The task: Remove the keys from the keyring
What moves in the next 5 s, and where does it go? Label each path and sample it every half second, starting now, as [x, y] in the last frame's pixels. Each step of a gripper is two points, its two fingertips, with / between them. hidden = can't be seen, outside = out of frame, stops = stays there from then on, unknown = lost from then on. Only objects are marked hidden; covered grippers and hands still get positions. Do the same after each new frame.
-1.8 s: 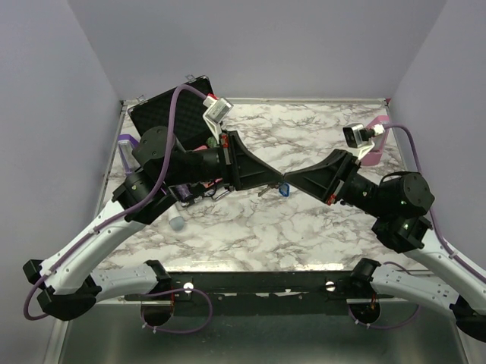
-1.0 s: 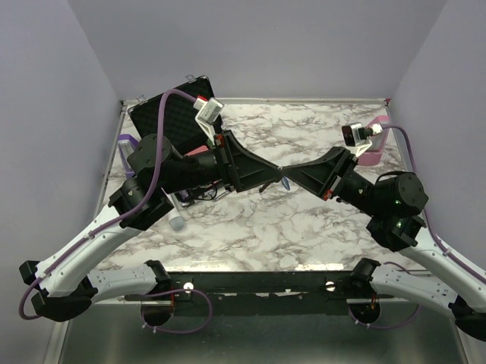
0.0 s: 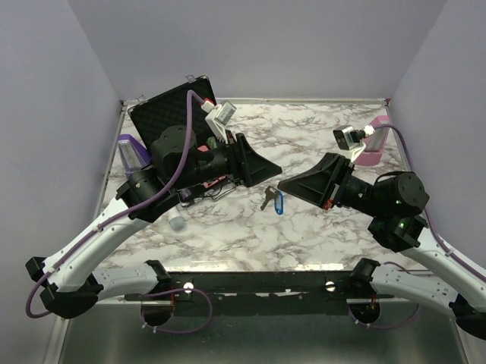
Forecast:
keyring with key and blue tag: [274, 199] [276, 214] [275, 227] [272, 236] [271, 238] [273, 241] [267, 232] [262, 219] [261, 214] stops
robot's left gripper: [270, 164]/[281, 168] [260, 164]/[271, 172] [251, 174]/[257, 187] [245, 192]/[245, 211] [247, 203]/[244, 221] [247, 208]/[244, 225] [243, 197]/[243, 212] [242, 194]/[242, 208] [249, 197]/[249, 209] [259, 204]/[258, 216] [261, 207]/[261, 214]
robot's right gripper: [279, 182]/[279, 182] [277, 195]/[277, 195] [277, 215]/[277, 215] [270, 223]/[270, 223] [270, 226]/[270, 226] [271, 230]/[271, 230] [268, 221]/[268, 221] [264, 206]/[264, 206] [264, 200]/[264, 200] stops

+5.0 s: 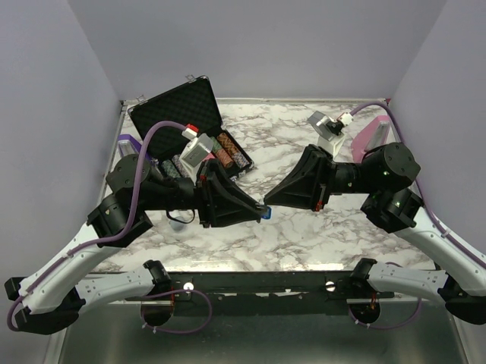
keyring with key and blue tag: [264, 212] [265, 215] [266, 216] [266, 219] [266, 223] [267, 226] [267, 230] [267, 231] [267, 231] [266, 227] [263, 224]
robot's left gripper: [261, 207]/[261, 214] [262, 212]/[262, 212] [263, 213]/[263, 213] [263, 215]/[263, 215] [264, 218]/[264, 218] [265, 221]/[265, 221] [264, 210]/[267, 222] [264, 210]/[267, 221] [266, 212]/[268, 221] [269, 218]/[269, 218] [265, 215]/[265, 215]
robot's right gripper: [264, 198]/[264, 198] [263, 199]/[263, 199] [265, 201]/[265, 201] [266, 205]/[266, 205] [265, 209]/[265, 209] [266, 215]/[266, 215] [269, 222]/[269, 222] [270, 223]/[270, 223] [269, 221]/[269, 221] [270, 220]/[270, 220] [277, 221]/[274, 203]

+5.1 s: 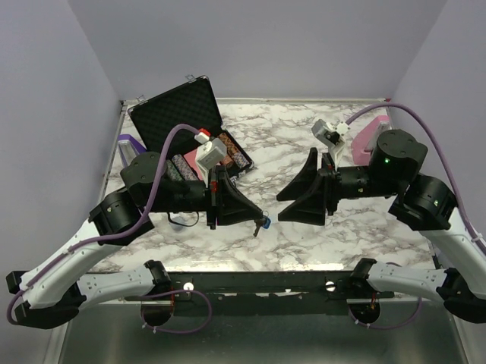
keyring with key and blue tag: [262, 223] [267, 212] [267, 204] [268, 206] [270, 206] [270, 206] [269, 206] [268, 208] [267, 210] [267, 214] [268, 216]
robot's left gripper: [263, 214]/[263, 214] [266, 203]/[266, 203] [265, 193]/[265, 193] [266, 193]/[266, 193] [255, 189]/[258, 202] [264, 197]/[265, 203] [266, 196]/[267, 198] [266, 198]/[266, 198] [263, 203]/[263, 203] [264, 207]/[264, 207] [266, 211]/[266, 211]
robot's right gripper: [278, 215]/[276, 198] [272, 206]/[271, 194] [270, 202]/[270, 194] [268, 195]/[268, 195] [270, 194]/[270, 194] [271, 193]/[271, 193] [271, 193]/[271, 193] [271, 196]/[271, 192] [277, 197]/[276, 184] [266, 200]/[266, 188] [265, 199]/[265, 193]

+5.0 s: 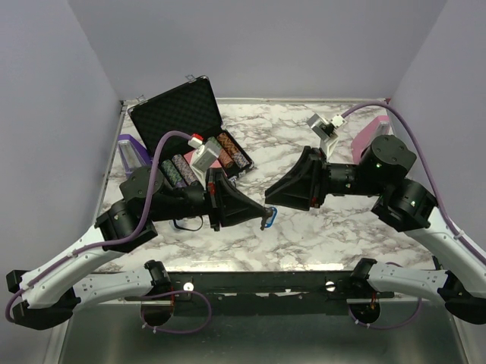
robot's right gripper: [265, 198]/[265, 193] [266, 200]/[266, 197] [267, 200]/[267, 200] [268, 203]/[268, 203] [271, 204]/[271, 204] [273, 207]/[270, 193] [272, 200]/[271, 190] [274, 202]/[271, 192] [276, 200]/[273, 191] [271, 199]/[268, 192] [271, 202]/[268, 195]

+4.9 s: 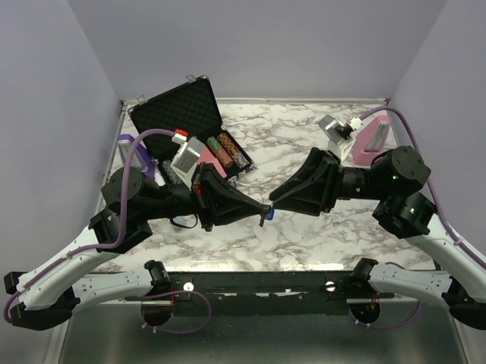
keyring with key and blue tag: [267, 212] [271, 212] [270, 218] [268, 225] [267, 231] [269, 238] [270, 243] [272, 242] [274, 236] [273, 229] [271, 227]
robot's left gripper: [263, 207]/[263, 207] [267, 207]/[267, 207] [267, 207]/[267, 207] [266, 214]/[266, 214] [265, 226]/[265, 226] [268, 233]/[268, 233] [271, 238]/[271, 238] [273, 237]/[273, 237] [273, 233]/[273, 233] [271, 224]/[271, 224] [270, 222]/[270, 222]
robot's right gripper: [272, 202]/[269, 195] [270, 199]/[270, 199] [270, 202]/[270, 202] [268, 211]/[268, 211] [269, 223]/[269, 223] [272, 232]/[272, 232] [275, 239]/[275, 239] [281, 242]/[277, 236] [288, 236]/[283, 222] [291, 226]/[287, 213] [280, 222]/[276, 211]

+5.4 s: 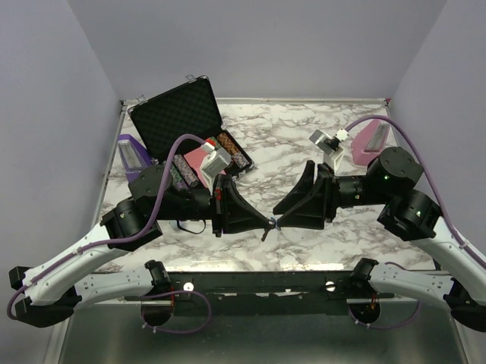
keyring with key and blue tag: [270, 225] [270, 225] [269, 221] [270, 214] [271, 210] [272, 211] [272, 211] [271, 212] [268, 217] [266, 221] [265, 221]
robot's left gripper: [269, 221]/[269, 221] [268, 221]/[268, 221] [265, 217]/[265, 217] [267, 208]/[267, 208] [268, 202]/[268, 202] [268, 202]/[268, 202] [267, 201]/[267, 201] [267, 202]/[267, 202] [264, 206]/[264, 206] [261, 212]/[261, 212] [259, 213]/[259, 213]
robot's right gripper: [277, 222]/[273, 211] [276, 222]/[271, 212] [285, 215]/[281, 203] [276, 202]/[273, 196] [275, 200]/[273, 197] [276, 201]/[275, 200] [275, 201]/[275, 201] [275, 201]/[275, 201] [274, 206]/[274, 206] [270, 210]/[270, 210] [268, 210]/[268, 210]

